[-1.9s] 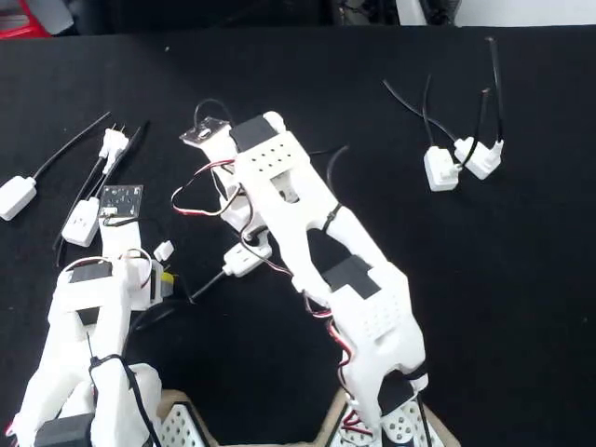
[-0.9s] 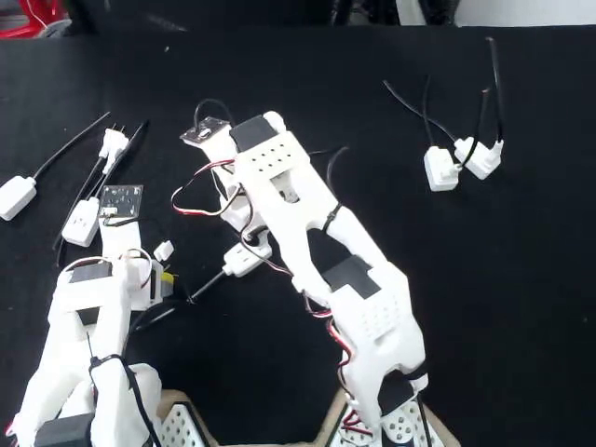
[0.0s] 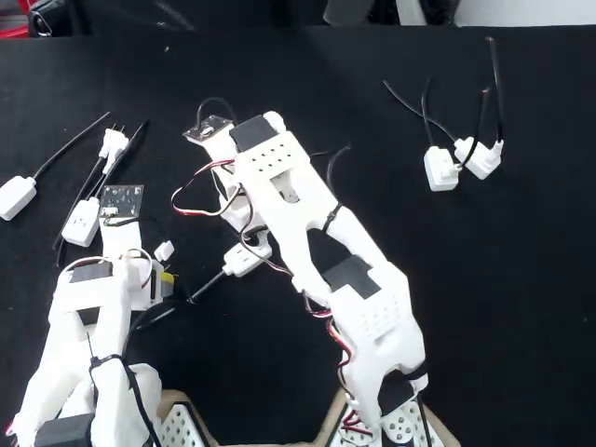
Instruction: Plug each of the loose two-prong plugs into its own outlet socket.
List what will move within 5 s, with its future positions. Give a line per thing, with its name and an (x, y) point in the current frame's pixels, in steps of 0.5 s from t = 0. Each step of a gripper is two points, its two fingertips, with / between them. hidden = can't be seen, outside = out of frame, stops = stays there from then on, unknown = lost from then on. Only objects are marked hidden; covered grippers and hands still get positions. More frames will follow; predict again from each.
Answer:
right gripper: (255, 244)/(269, 235) (256, 244)/(270, 235) (259, 243)/(273, 234) (256, 245)/(270, 236) (251, 247)/(265, 238) (248, 249)/(262, 240) (245, 251)/(259, 242) (245, 251)/(259, 242) (245, 251)/(259, 242) (244, 251)/(259, 241) (242, 249)/(261, 235)

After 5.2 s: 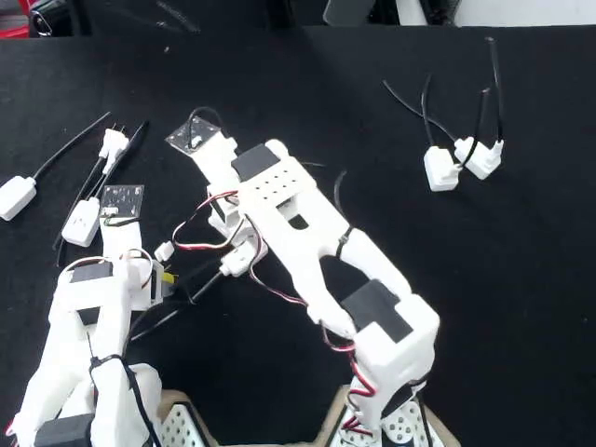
white outlet socket with black cord: (242, 256) (243, 256) (243, 256) (242, 256) (266, 242) (321, 214) (385, 183) (401, 181) stops
white two-prong plug with black cord: (250, 248) (250, 248) (250, 248) hidden hidden hidden hidden (405, 175) stops
left gripper: (124, 298)/(138, 298) (124, 298)/(138, 298) (120, 298)/(134, 297) (96, 299)/(110, 293) (91, 299)/(104, 291) (92, 298)/(105, 291) (94, 297)/(107, 290) (94, 297)/(107, 290) (95, 296)/(109, 289) (97, 295)/(111, 288) (89, 276)/(108, 272)
right gripper: (241, 249)/(262, 233) (253, 228)/(270, 210) (252, 263)/(249, 237) (251, 269)/(242, 240) (266, 255)/(272, 230) (312, 222)/(335, 207) (373, 184)/(403, 184) (392, 160)/(427, 165) (363, 184)/(397, 183) (323, 220)/(355, 211) (296, 257)/(324, 243)

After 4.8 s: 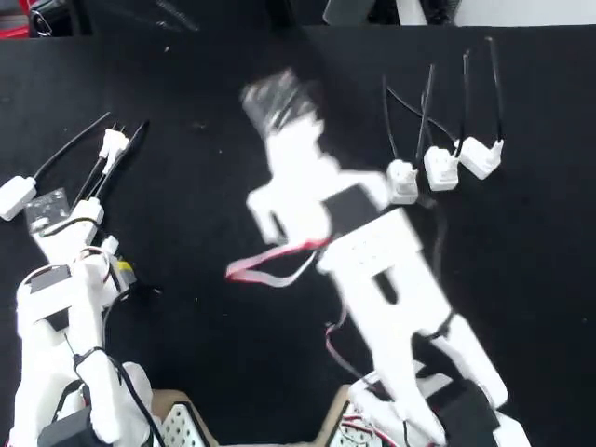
white outlet socket with black cord: (83, 222) (83, 222) (84, 222) (85, 224) (119, 244) (173, 283) (185, 290) (185, 290) (185, 290) (185, 290) (179, 285)
left gripper: (98, 294)/(112, 288) (75, 248)/(102, 248) (64, 220)/(97, 225) (69, 219)/(98, 227) (104, 237)/(132, 246) (158, 271)/(186, 282) (138, 282)/(167, 291) (140, 280)/(164, 289) (143, 279)/(166, 287) (144, 278)/(168, 286) (126, 275)/(147, 281)
right gripper: (300, 241)/(330, 228) (291, 280)/(316, 265) (285, 303)/(308, 287) (286, 303)/(309, 288) (302, 293)/(326, 282) (319, 282)/(344, 277) stops

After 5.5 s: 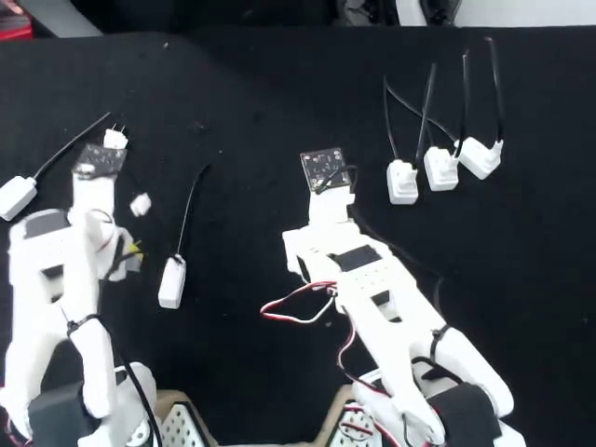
white outlet socket with black cord: (172, 281) (163, 279) (154, 277) (152, 276) (182, 285) (199, 289) (204, 285) (219, 275) (234, 265) stops
left gripper: (107, 271)/(127, 277) (103, 271)/(121, 275) (98, 270)/(115, 273) (103, 273)/(119, 276) (143, 290)/(159, 296) (160, 291)/(175, 297) (143, 270)/(158, 275) (127, 252)/(143, 256) (112, 235)/(128, 237) (72, 194)/(93, 197) (88, 165)/(111, 169)
right gripper: (316, 284)/(341, 278) (316, 284)/(341, 278) (316, 284)/(341, 278) (316, 284)/(341, 278) (316, 284)/(341, 278) (316, 284)/(341, 278) (318, 282)/(343, 277) (324, 278)/(350, 274) (331, 274)/(357, 271) stops

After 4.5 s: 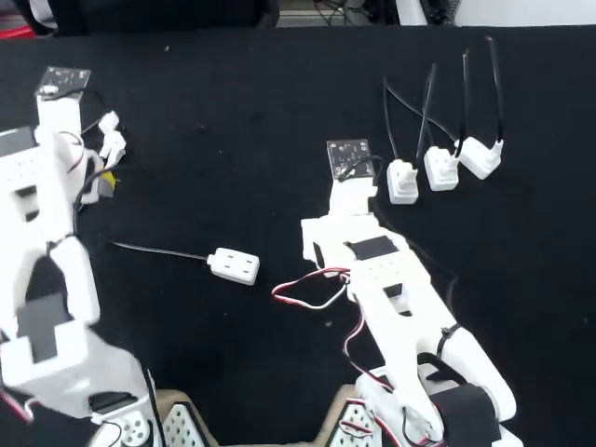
left gripper: (72, 194)/(93, 197) (88, 165)/(111, 169) (101, 154)/(128, 160) (98, 155)/(124, 160) (104, 156)/(116, 159) (101, 157)/(114, 160) (137, 209)/(149, 211) (164, 245)/(176, 245) (177, 252)/(189, 252) (207, 262)/(219, 265) (223, 270)/(240, 277)

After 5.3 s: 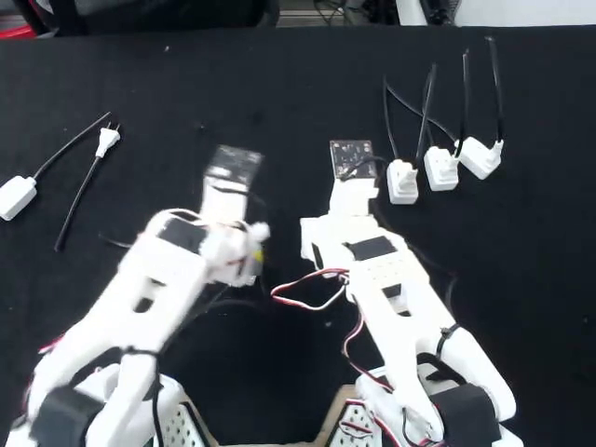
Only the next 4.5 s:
white two-prong plug with black cord: hidden (245, 264) hidden hidden hidden hidden hidden (249, 250) (258, 251) hidden
left gripper: (215, 271)/(240, 279) (158, 271)/(177, 261) (147, 269)/(164, 258) (135, 267)/(151, 255) (124, 264)/(138, 251) stops
right gripper: (331, 274)/(357, 271) (290, 276)/(319, 277) (272, 274)/(300, 277) (255, 272)/(282, 278) (237, 270)/(264, 278) (235, 271)/(258, 277) (235, 269)/(251, 274) (241, 263)/(253, 267) (256, 261)/(268, 261) (263, 262)/(275, 259)

